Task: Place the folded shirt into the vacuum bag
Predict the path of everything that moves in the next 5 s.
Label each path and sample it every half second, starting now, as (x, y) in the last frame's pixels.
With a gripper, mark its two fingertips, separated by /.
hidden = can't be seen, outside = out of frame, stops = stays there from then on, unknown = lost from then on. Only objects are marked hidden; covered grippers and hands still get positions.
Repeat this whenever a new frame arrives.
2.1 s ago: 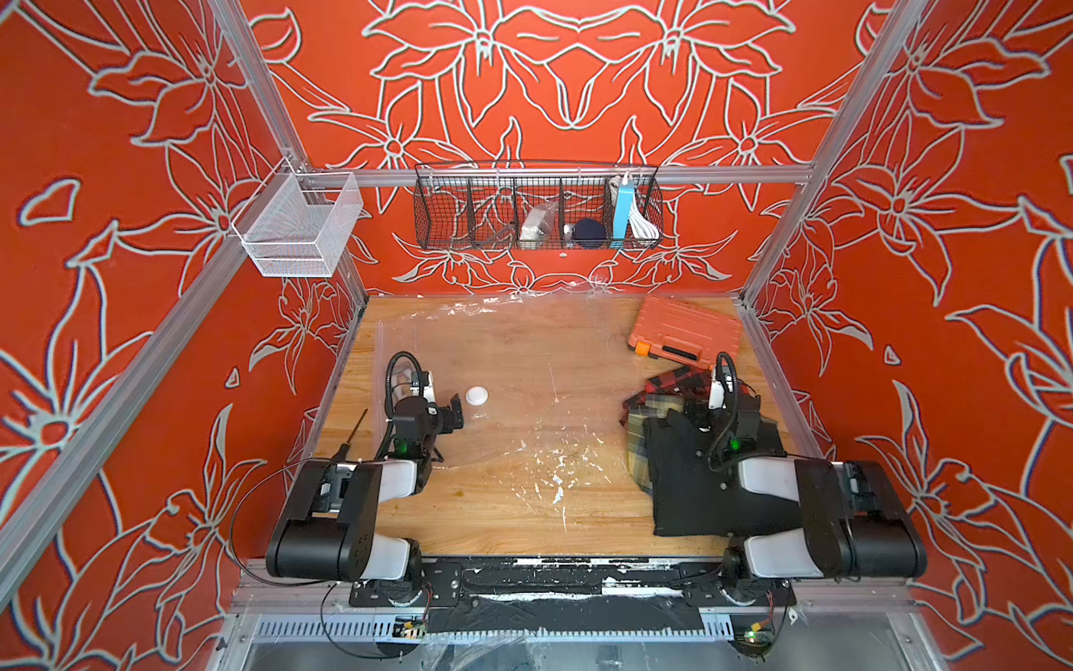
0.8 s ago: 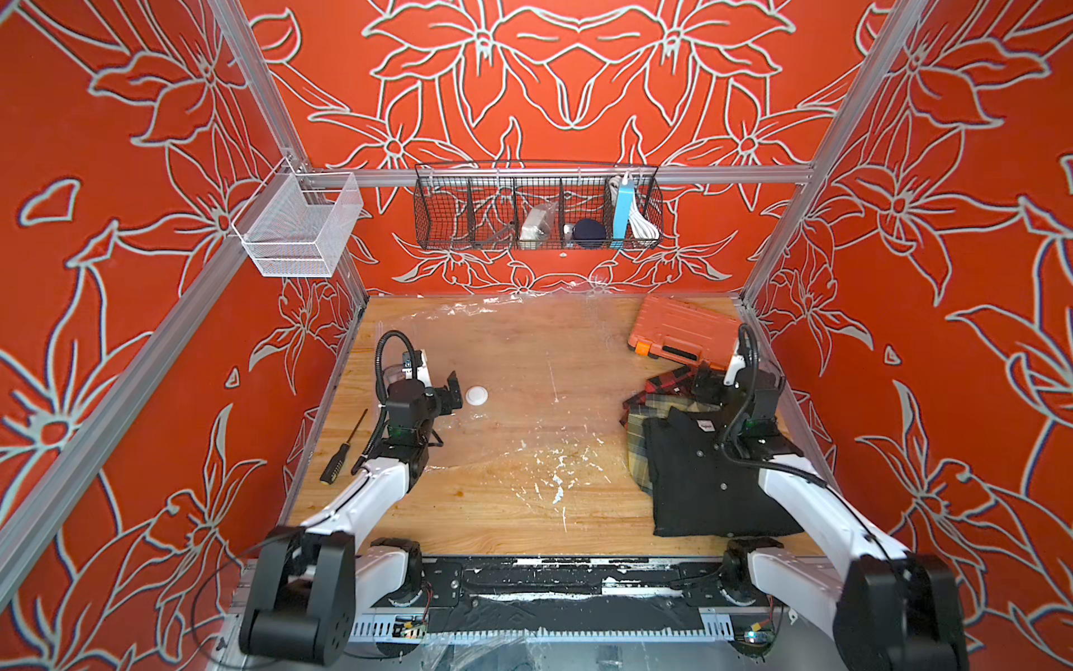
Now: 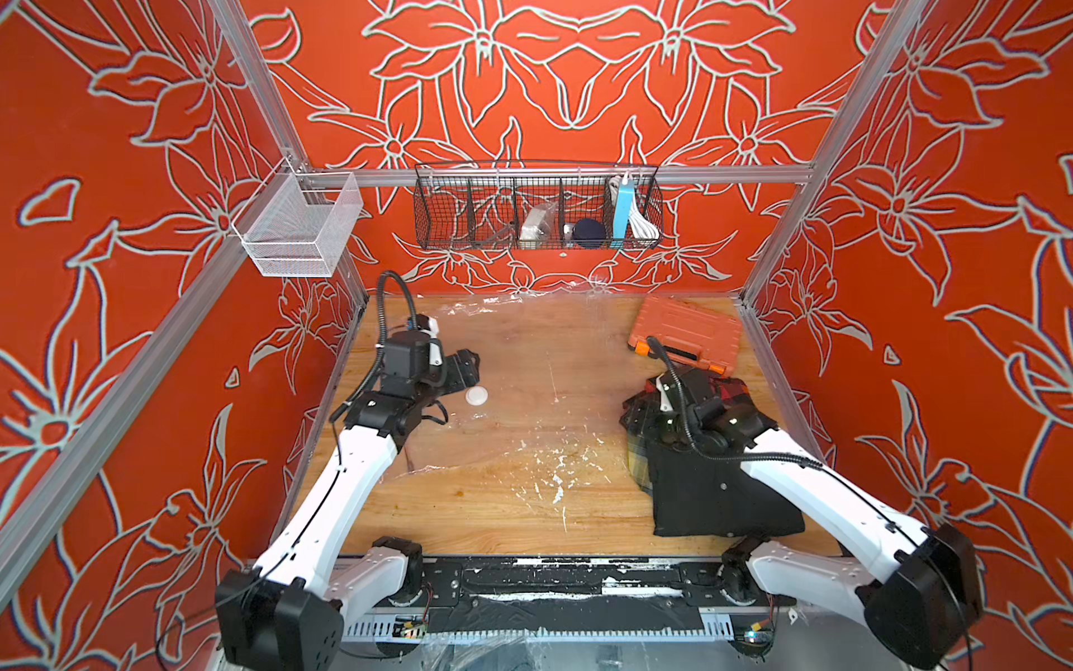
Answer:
clear plastic vacuum bag: (500, 374) (500, 374) (500, 374) (496, 376) (487, 382) (482, 391) (494, 400) (538, 399) (568, 392) (579, 390) (572, 396)
left gripper: (476, 352)/(478, 379) (521, 393)/(521, 418) (526, 402)/(527, 423) (531, 416)/(534, 429) (545, 417)/(548, 427) (553, 413)/(556, 424) (544, 403)/(545, 416) (535, 401)/(535, 412) (532, 409)/(532, 420) (531, 417)/(531, 428) (534, 431)/(534, 440)
right gripper: (629, 404)/(625, 428) (595, 421)/(588, 440) (588, 413)/(582, 429) (583, 405)/(578, 416) (575, 397)/(570, 407) (572, 391)/(567, 402) (579, 380)/(577, 393) (596, 359)/(600, 374) (608, 348)/(614, 358) (606, 337)/(613, 345) (606, 348)/(611, 359)

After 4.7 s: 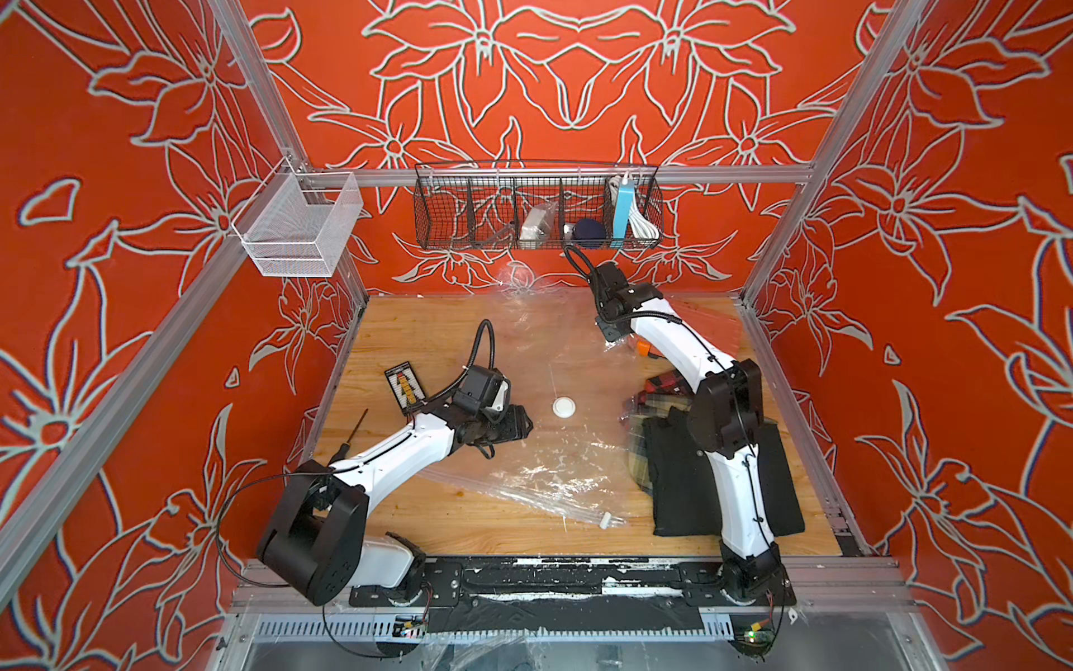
clear plastic vacuum bag: (580, 389) (568, 400) (561, 404) (552, 407) (540, 413) (537, 414) (534, 413) (533, 410) stops
left gripper: (531, 419)/(531, 429) (535, 436)/(535, 445) (539, 445)/(539, 453) (552, 440)/(552, 448) (568, 424)/(569, 433) (542, 423)/(542, 434) (525, 438)/(525, 450) (527, 440)/(527, 451) (549, 422)/(549, 432) (570, 404)/(570, 413) (563, 409)/(563, 418)
right gripper: (605, 334)/(612, 342) (606, 355)/(611, 367) (609, 361)/(613, 374) (609, 344)/(614, 357) (602, 332)/(607, 346) (592, 412)/(596, 427) (591, 432)/(596, 445) (581, 409)/(586, 421) (587, 392)/(592, 405) (646, 434)/(650, 448) (637, 450)/(646, 461)

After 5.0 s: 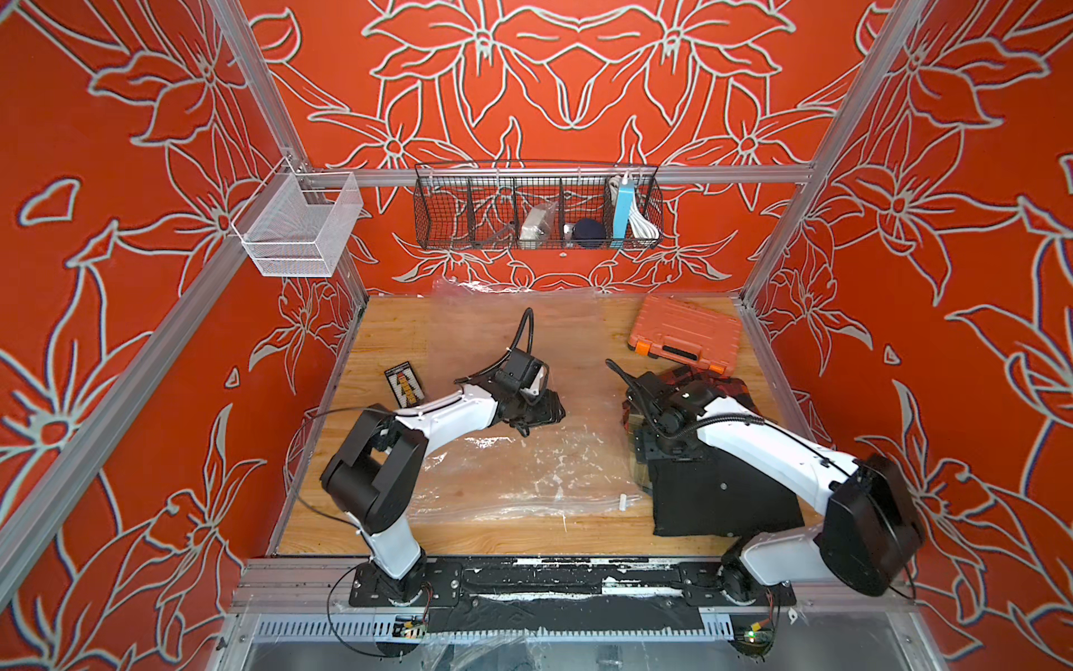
black folded shirt: (721, 476) (722, 473) (722, 468) (708, 468) (702, 468) (708, 468) (707, 457) (683, 448) (666, 445) stops
left gripper: (563, 409)/(563, 418) (562, 408)/(562, 418) (568, 412)/(568, 422) (590, 422)/(590, 430) (593, 431)/(593, 438) (589, 433)/(589, 440) (586, 430)/(586, 438) (585, 428)/(585, 436) (587, 420)/(587, 431) (596, 409)/(594, 427) (614, 429)/(610, 446)
right gripper: (637, 450)/(646, 461) (649, 436)/(657, 446) (657, 422)/(663, 432) (649, 433)/(655, 445) (632, 447)/(639, 458) (639, 445)/(645, 455) (662, 422)/(668, 432) (637, 413)/(643, 424) (628, 404)/(633, 420) (665, 393)/(672, 418) (708, 416)/(722, 441)

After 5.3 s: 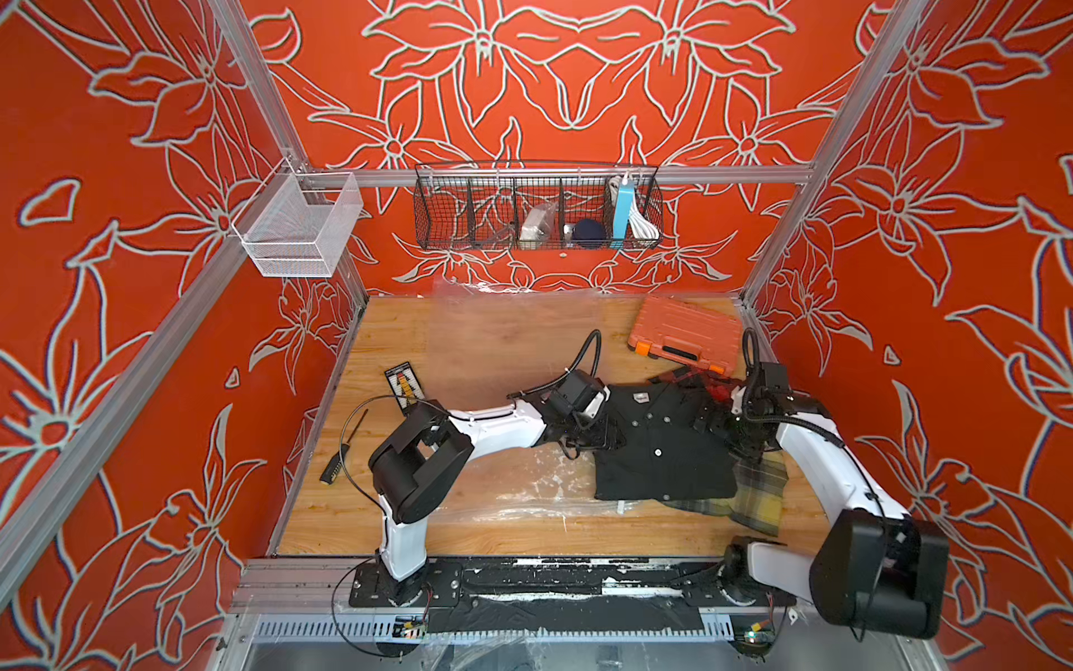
black folded shirt: (662, 443) (655, 441) (649, 441) (649, 441) (646, 439) (644, 436) (642, 435) (640, 436) (638, 438) (633, 437) (625, 440)
left gripper: (619, 429)/(614, 446) (661, 428)/(654, 448) (662, 436)/(652, 451) (662, 438)/(652, 451) (648, 432)/(640, 445) (635, 426)/(627, 439) (621, 422)/(615, 436) (608, 429)/(603, 442) (595, 436)/(591, 448) stops
right gripper: (704, 418)/(719, 441) (701, 419)/(714, 443) (696, 421)/(709, 443) (691, 426)/(701, 441) (690, 428)/(698, 441) (688, 430)/(696, 441) (684, 431)/(691, 441) (666, 429)/(674, 439) (649, 428)/(657, 437) (641, 427)/(649, 435) (612, 436)/(621, 445)

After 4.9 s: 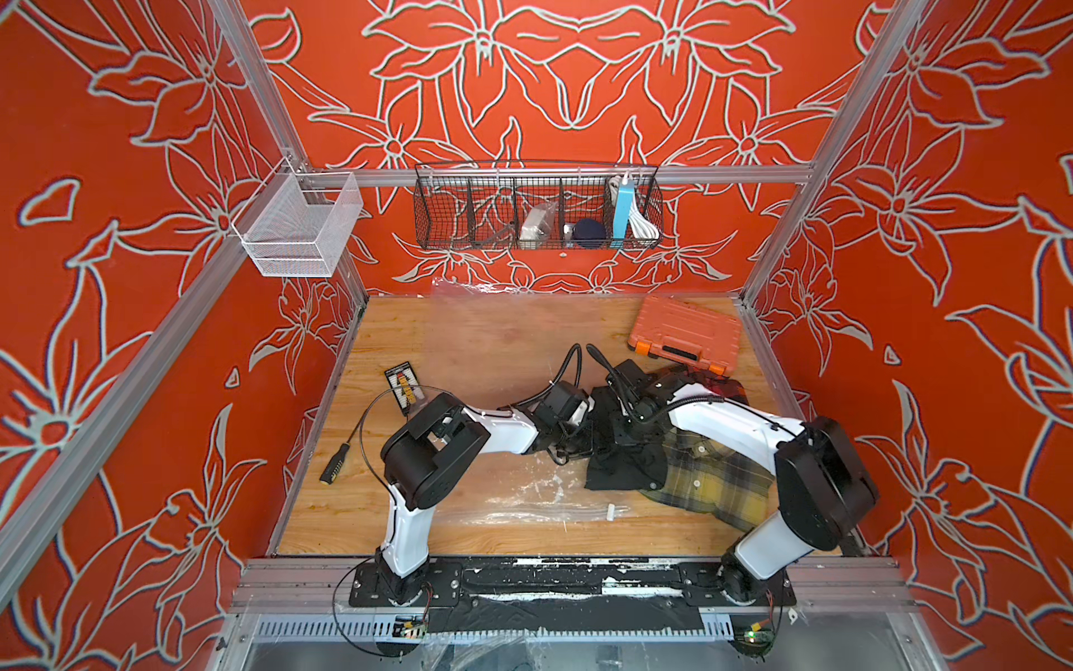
clear plastic vacuum bag: (520, 409) (520, 409) (520, 409) (520, 409) (520, 409) (520, 409) (514, 398) (513, 394) (513, 394) (506, 388) (506, 388)
black folded shirt: (625, 440) (624, 441) (620, 441) (618, 411) (614, 407) (609, 433) (592, 408) (597, 399) (593, 441) (592, 409) (595, 408)
left gripper: (602, 440)/(599, 451) (567, 441)/(565, 450) (556, 439)/(554, 447) (546, 441)/(544, 449) (537, 443)/(534, 453) (529, 443)/(525, 456) (530, 447)/(525, 462) (536, 471)/(530, 486) (531, 470)/(523, 488) (530, 483)/(520, 498) (541, 493)/(530, 506)
right gripper: (615, 436)/(624, 445) (600, 436)/(609, 445) (585, 435)/(593, 443) (598, 411)/(606, 421) (607, 408)/(616, 417) (602, 428)/(611, 437) (587, 403)/(596, 411) (592, 394)/(600, 403) (588, 434)/(597, 443) (587, 404)/(595, 413) (590, 403)/(599, 411)

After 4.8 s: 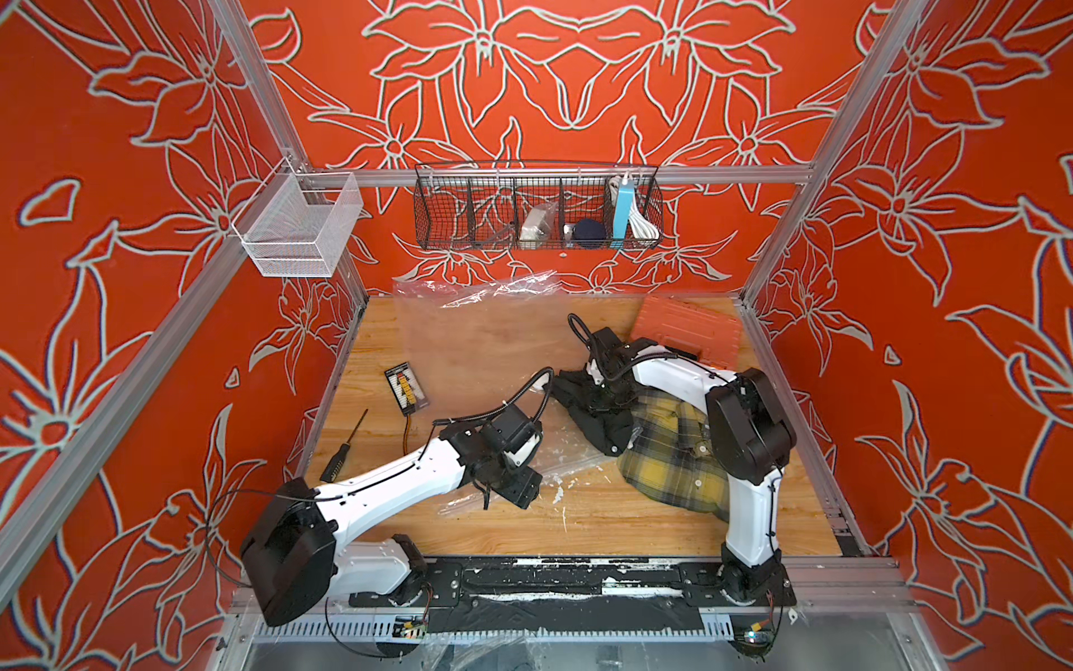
clear plastic vacuum bag: (506, 388) (506, 388) (506, 388) (506, 388) (506, 388) (508, 388) (511, 385) (514, 375) (507, 368) (499, 366) (497, 371)
black folded shirt: (595, 408) (595, 408) (596, 407) (597, 406) (598, 405) (605, 395) (630, 391) (614, 418) (606, 452) (596, 466) (594, 461)
left gripper: (536, 495)/(526, 508) (547, 490)/(535, 502) (545, 492)/(534, 503) (543, 494)/(533, 505) (535, 485)/(526, 494) (538, 483)/(530, 492) (545, 462)/(537, 470) (549, 436)/(540, 445) (554, 417)/(546, 425) stops
right gripper: (590, 403)/(599, 411) (590, 403)/(599, 411) (592, 402)/(600, 410) (593, 401)/(602, 409) (595, 400)/(603, 408) (602, 389)/(610, 397) (632, 384)/(640, 394) (618, 413)/(626, 423) (605, 449)/(613, 458) (591, 461)/(600, 470) (588, 452)/(597, 462)

